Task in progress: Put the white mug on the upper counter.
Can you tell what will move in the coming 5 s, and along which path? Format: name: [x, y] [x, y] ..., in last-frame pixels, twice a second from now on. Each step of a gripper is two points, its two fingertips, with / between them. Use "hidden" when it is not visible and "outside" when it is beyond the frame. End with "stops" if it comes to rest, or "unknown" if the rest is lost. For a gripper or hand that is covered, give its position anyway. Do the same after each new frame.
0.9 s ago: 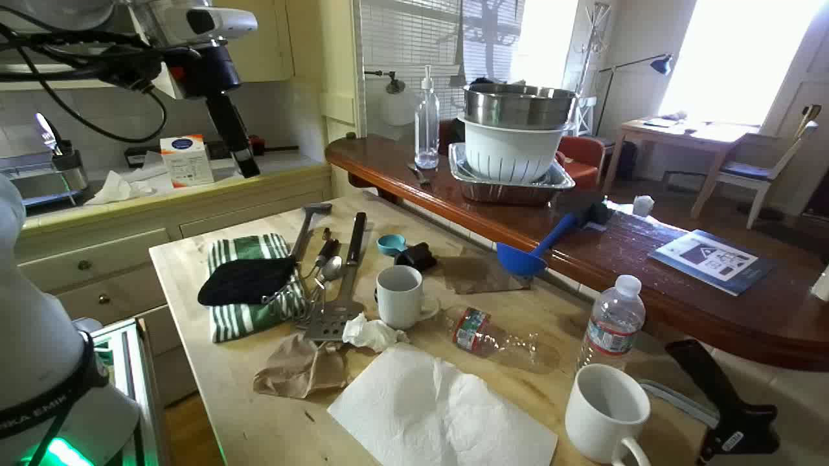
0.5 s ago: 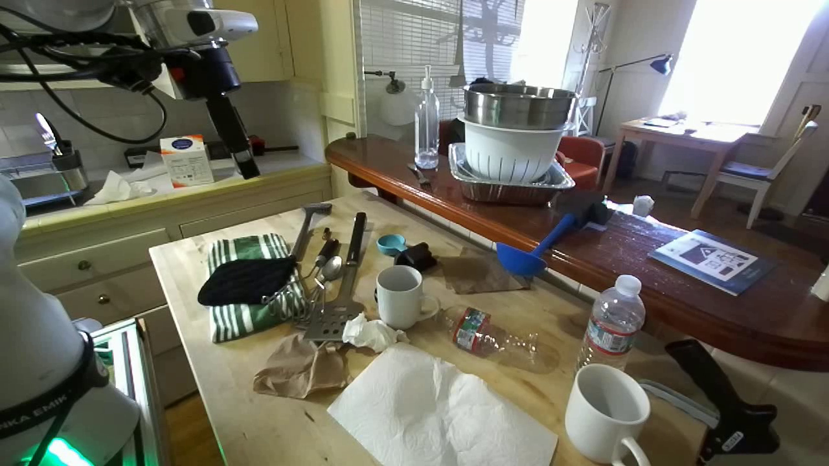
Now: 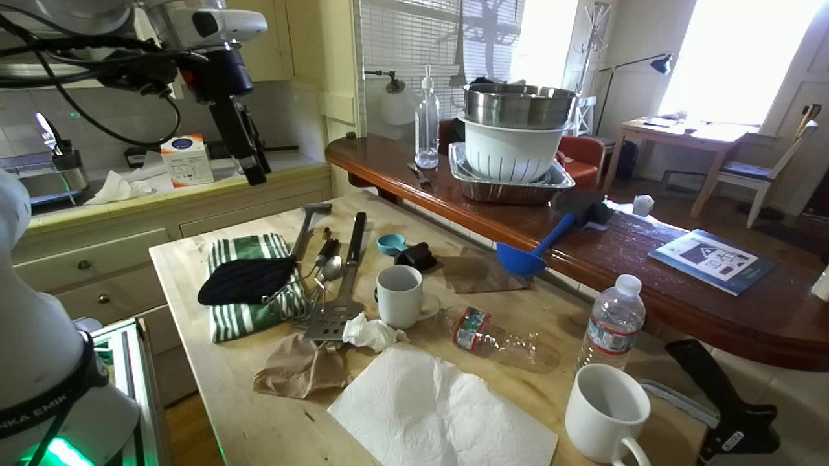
gripper: [264, 186]/[268, 178] [325, 234]/[339, 210] [328, 231]/[342, 207] [359, 248]/[378, 218] [400, 284]/[421, 251] [409, 290]/[432, 256] [413, 293]/[435, 260] [412, 310]/[435, 276] [413, 321]/[428, 298] [416, 321]/[429, 301] [423, 318]/[433, 301]

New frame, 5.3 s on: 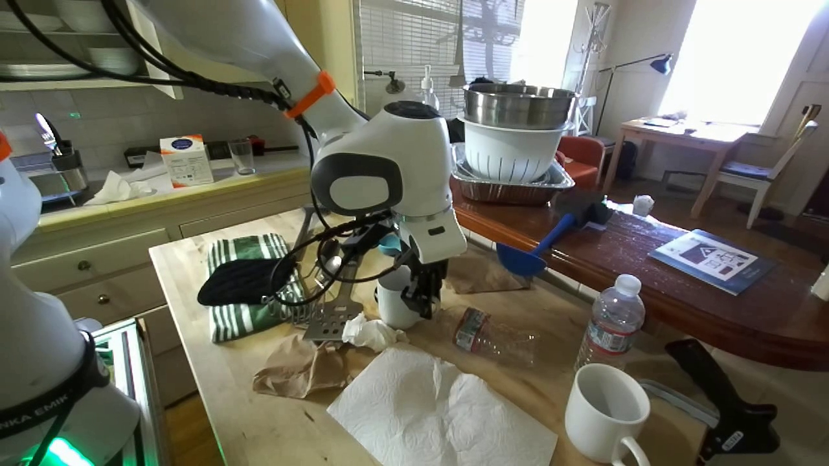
white mug: [403, 296] [403, 296] [400, 296] [394, 276] [421, 228] [448, 221] [476, 214] [503, 199] [527, 197] [534, 197] [537, 198]
gripper: [426, 317]/[434, 303] [432, 317]/[437, 307] [434, 315]/[436, 309] [425, 298]/[428, 293] [456, 247]/[460, 242] [472, 234]/[476, 230] [506, 230]/[510, 226] [530, 213]/[535, 211] [552, 210]/[558, 208] [557, 212]/[564, 210] [543, 204]/[567, 197]

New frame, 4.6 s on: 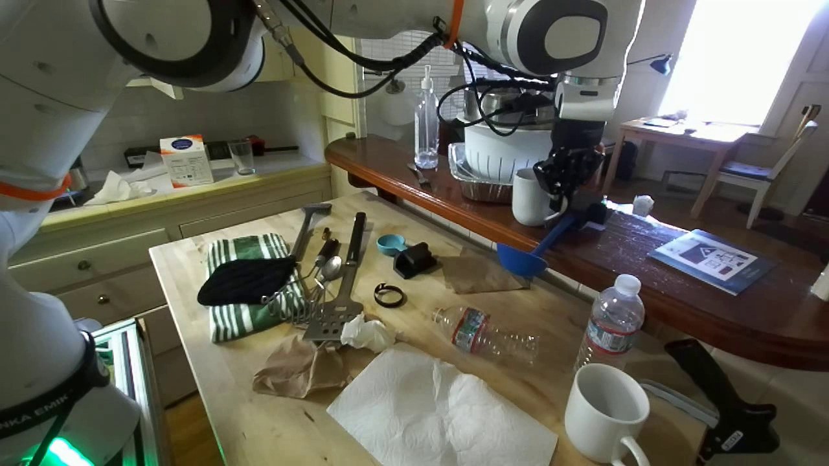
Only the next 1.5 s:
gripper: [556, 212]/[564, 209] [541, 200]/[569, 192] [551, 155]/[577, 140] [523, 124]/[535, 104]

